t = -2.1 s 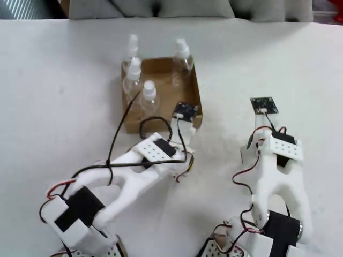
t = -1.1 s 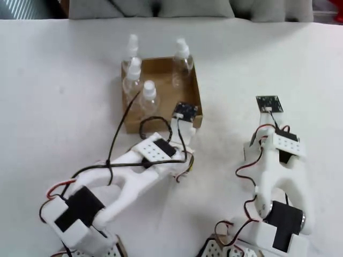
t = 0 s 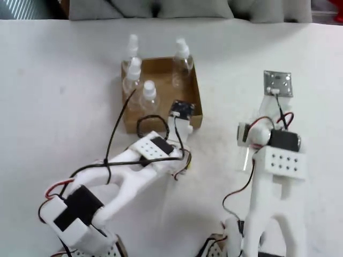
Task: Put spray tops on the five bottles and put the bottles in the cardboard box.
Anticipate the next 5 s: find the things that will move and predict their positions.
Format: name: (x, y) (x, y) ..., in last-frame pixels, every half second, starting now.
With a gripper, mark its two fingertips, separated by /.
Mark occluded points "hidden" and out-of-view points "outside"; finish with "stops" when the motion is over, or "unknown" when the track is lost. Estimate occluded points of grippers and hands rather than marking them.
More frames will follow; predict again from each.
clear plastic bottle: hidden (268, 90) (264, 95) (242, 106) (221, 115) (204, 120) (194, 121) stops
white spray top with tube: (172, 169) (163, 168) (157, 166) (158, 145) (177, 78) (178, 25) (185, 24) (187, 29) (188, 35) (189, 56) (193, 83)
left gripper: (170, 150)/(181, 153) (161, 149)/(172, 151) (155, 147)/(166, 149) (155, 123)/(169, 124) (170, 58)/(188, 58) (168, 4)/(193, 4) (176, 0)/(199, 0) (178, 5)/(200, 7) (180, 12)/(201, 16) (181, 34)/(202, 39) (188, 66)/(206, 73)
right gripper: (256, 123)/(283, 124) (254, 92)/(286, 93) (250, 84)/(282, 85) (228, 96)/(256, 94) (206, 106)/(234, 99) (187, 114)/(214, 104) (177, 117)/(204, 105) (175, 118)/(203, 106) stops

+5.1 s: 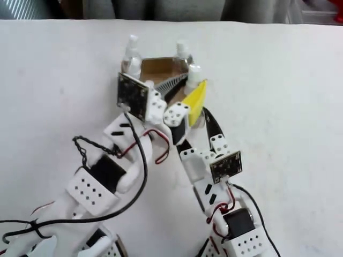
clear plastic bottle: (192, 122) (195, 124) (193, 125) (193, 125) (195, 124) (199, 122) (204, 115) (210, 106) (205, 87) (190, 84) (186, 82)
white spray top with tube: (193, 89) (197, 99) (196, 101) (197, 102) (200, 102) (204, 101) (210, 96) (218, 89) (211, 65) (194, 61) (189, 62)
left gripper: (189, 73)/(206, 80) (193, 86)/(210, 92) (192, 89)/(210, 97) (193, 91)/(219, 107) (194, 87)/(233, 113) (172, 81)/(217, 111) (125, 100)/(170, 120) (83, 125)/(126, 128) (77, 130)/(80, 129) (84, 131)/(87, 131) (84, 131)/(87, 131)
right gripper: (175, 119)/(204, 107) (178, 120)/(207, 109) (178, 121)/(207, 111) (178, 120)/(207, 110) (180, 117)/(208, 108) (184, 115)/(212, 106) (187, 107)/(219, 100) (192, 98)/(229, 90) (186, 77)/(220, 68) (174, 73)/(203, 64) (172, 72)/(198, 64)

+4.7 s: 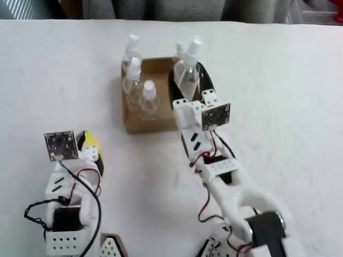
clear plastic bottle: (186, 81) (186, 84) (186, 86) (185, 86) (184, 84) (184, 84) (185, 85) (186, 85) (187, 88) (188, 94) (188, 96)
white spray top with tube: (190, 59) (189, 63) (188, 66) (187, 67) (186, 65) (186, 65) (186, 67) (187, 67) (188, 70) (192, 75) (191, 78)
right gripper: (171, 71)/(198, 62) (173, 73)/(197, 65) (173, 74)/(196, 67) (172, 75)/(196, 67) (171, 73)/(195, 65) (171, 73)/(194, 65) (172, 75)/(195, 67) (173, 75)/(197, 68) (173, 78)/(199, 71) (173, 80)/(206, 73) (174, 80)/(207, 73)

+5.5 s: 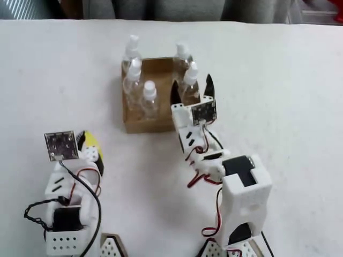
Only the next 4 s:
left gripper: (84, 131)/(87, 131) (84, 131)/(87, 131) (84, 131)/(87, 131) (84, 132)/(87, 132) (86, 134)/(89, 134) (90, 137)/(93, 138) (92, 145)/(95, 145) (96, 162)/(101, 162) (99, 170)/(103, 170)
right gripper: (175, 80)/(208, 74) (178, 83)/(212, 78) (187, 93)/(223, 87) (202, 101)/(225, 97) (213, 105)/(221, 104) (214, 115)/(219, 115) (213, 137)/(218, 137) (212, 163)/(218, 163) (213, 177)/(219, 177)

